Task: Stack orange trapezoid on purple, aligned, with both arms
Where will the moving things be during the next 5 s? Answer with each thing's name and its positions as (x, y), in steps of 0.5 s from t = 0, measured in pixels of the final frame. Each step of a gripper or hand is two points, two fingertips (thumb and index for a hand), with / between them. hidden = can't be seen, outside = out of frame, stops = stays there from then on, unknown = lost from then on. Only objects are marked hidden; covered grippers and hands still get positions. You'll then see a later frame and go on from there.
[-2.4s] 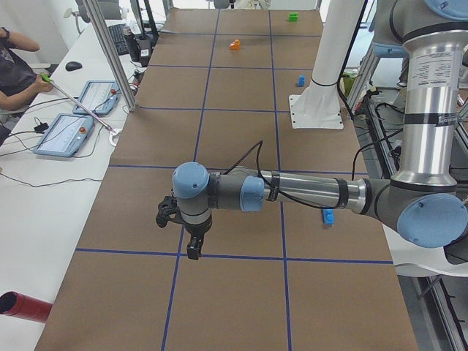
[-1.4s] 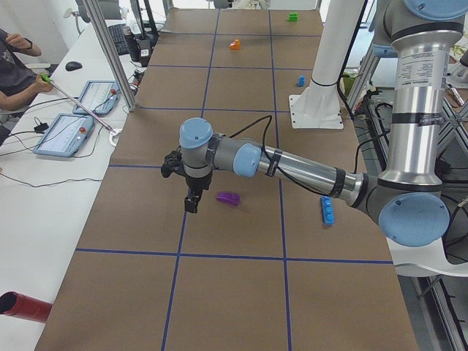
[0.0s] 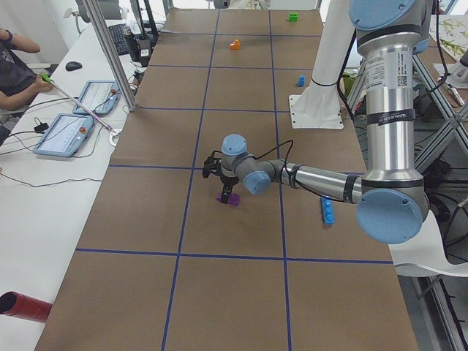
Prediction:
purple trapezoid block: (228, 198) (228, 198) (228, 198) (227, 191) (218, 163) (214, 141) (214, 125) (214, 110) stops
human hand on the left: (3, 36)/(0, 32) (19, 51)/(19, 49) (36, 66)/(38, 67) (45, 75)/(49, 76) stops
robot's left gripper: (225, 202)/(230, 185) (229, 205)/(234, 189) (230, 207)/(235, 194) (231, 198)/(234, 192) (221, 171)/(225, 166) (217, 129)/(221, 125) (216, 108)/(220, 104) (214, 109)/(218, 106) (216, 111)/(220, 108) (208, 108)/(219, 101) (192, 100)/(204, 91)
robot's right gripper: (225, 6)/(226, 1) (225, 6)/(226, 1) (225, 6)/(226, 1) (224, 6)/(225, 1) (223, 6)/(225, 1) (223, 6)/(224, 1) (221, 5)/(223, 1) (220, 5)/(221, 0) (220, 5)/(221, 0) (220, 5)/(221, 1) (221, 17)/(222, 12)

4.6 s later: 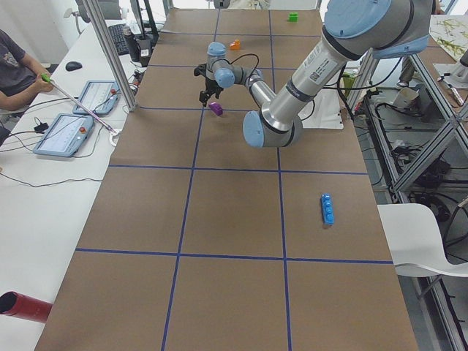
orange trapezoid block: (235, 45) (235, 45) (235, 45) (235, 45) (235, 45) (235, 45) (226, 47) (215, 50) (211, 68) (212, 80) (214, 92)
robot's left gripper: (205, 107)/(216, 99) (190, 98)/(202, 89) (189, 96)/(201, 87) (189, 99)/(201, 89) (190, 99)/(201, 89) (190, 99)/(202, 90) (190, 102)/(202, 93) (187, 122)/(200, 112) (180, 155)/(195, 144) (180, 174)/(196, 161) (181, 178)/(197, 164)
robot's right gripper: (220, 7)/(221, 2) (222, 20)/(223, 15) (228, 36)/(230, 30) (232, 46)/(233, 40) (235, 49)/(236, 43) (237, 48)/(237, 45) (232, 42)/(233, 40) (217, 49)/(219, 47) (211, 72)/(215, 70) (210, 91)/(214, 89) (209, 103)/(214, 101)

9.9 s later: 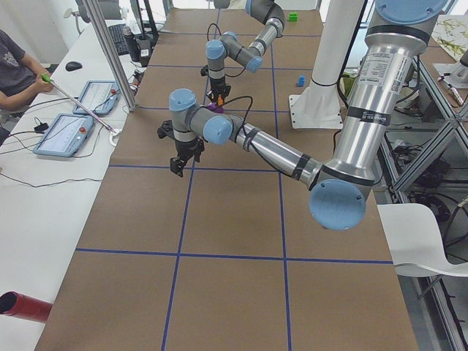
robot's left gripper: (181, 176)/(197, 162) (181, 175)/(197, 162) (181, 175)/(197, 162) (181, 175)/(197, 162) (181, 175)/(197, 162) (181, 175)/(197, 162) (181, 175)/(197, 162) (181, 175)/(196, 162) (181, 175)/(197, 162) (179, 186)/(195, 171) (189, 215)/(204, 197)
robot's right gripper: (216, 106)/(221, 103) (216, 106)/(221, 103) (216, 106)/(221, 104) (216, 107)/(221, 104) (216, 107)/(221, 104) (216, 107)/(221, 104) (214, 107)/(222, 103) (210, 103)/(223, 97) (212, 78)/(224, 73) (212, 46)/(219, 39) (213, 18)/(215, 11)

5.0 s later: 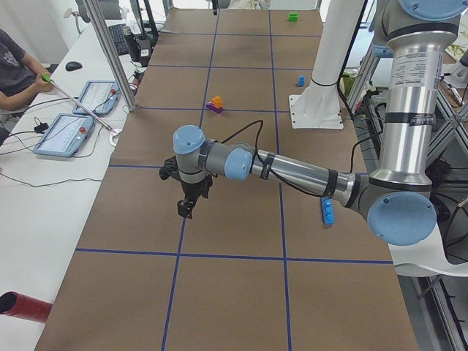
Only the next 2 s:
robot's left gripper: (190, 217)/(205, 198) (200, 241)/(213, 220) (202, 249)/(215, 227) (204, 253)/(216, 230) (205, 259)/(216, 235)
robot's right gripper: (214, 16)/(215, 9) (223, 5)/outside (231, 7)/(231, 1) (235, 9)/(234, 3) (235, 9)/(235, 3)

